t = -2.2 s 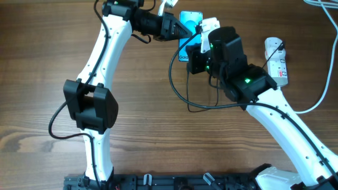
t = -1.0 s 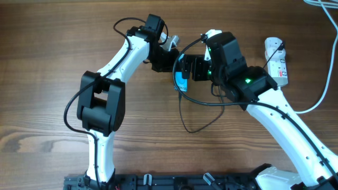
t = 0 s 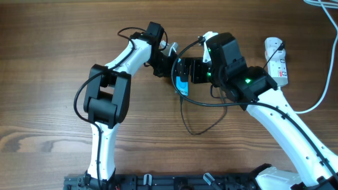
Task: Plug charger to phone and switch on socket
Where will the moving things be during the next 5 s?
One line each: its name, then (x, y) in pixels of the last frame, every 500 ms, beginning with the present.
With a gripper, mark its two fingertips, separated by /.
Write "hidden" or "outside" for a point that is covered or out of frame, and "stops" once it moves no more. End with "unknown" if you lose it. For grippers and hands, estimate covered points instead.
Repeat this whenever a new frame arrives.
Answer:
robot's left gripper: (182, 76)/(182, 76) (177, 76)/(180, 75) (169, 77)/(182, 75) (140, 72)/(161, 67) (116, 48)/(141, 41) stops
robot's right gripper: (179, 65)/(205, 64) (180, 68)/(206, 67) (187, 71)/(214, 70) (213, 62)/(241, 68) (311, 49)/(331, 72) (293, 65)/(311, 83) (295, 57)/(309, 77) (294, 57)/(309, 76) (286, 63)/(301, 81) stops

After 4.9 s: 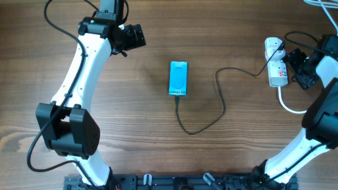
robot's right gripper: (284, 62)/(299, 80) (281, 62)/(295, 80) (293, 73)/(309, 95) (264, 75)/(290, 92) (250, 91)/(277, 103) (248, 85)/(278, 91) (254, 94)/(285, 94) (240, 98)/(271, 91) (242, 98)/(272, 94) (249, 96)/(279, 96) (249, 96)/(279, 96)

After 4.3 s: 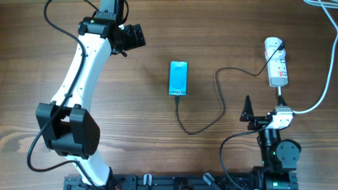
robot's left gripper: (115, 48)/(140, 41) (115, 48)/(140, 41) (115, 48)/(140, 41) (115, 48)/(140, 40) (114, 57)/(139, 49) (116, 67)/(141, 60) (101, 78)/(127, 70) (89, 97)/(115, 89) (81, 103)/(105, 95) (81, 103)/(107, 97) (82, 103)/(109, 99)

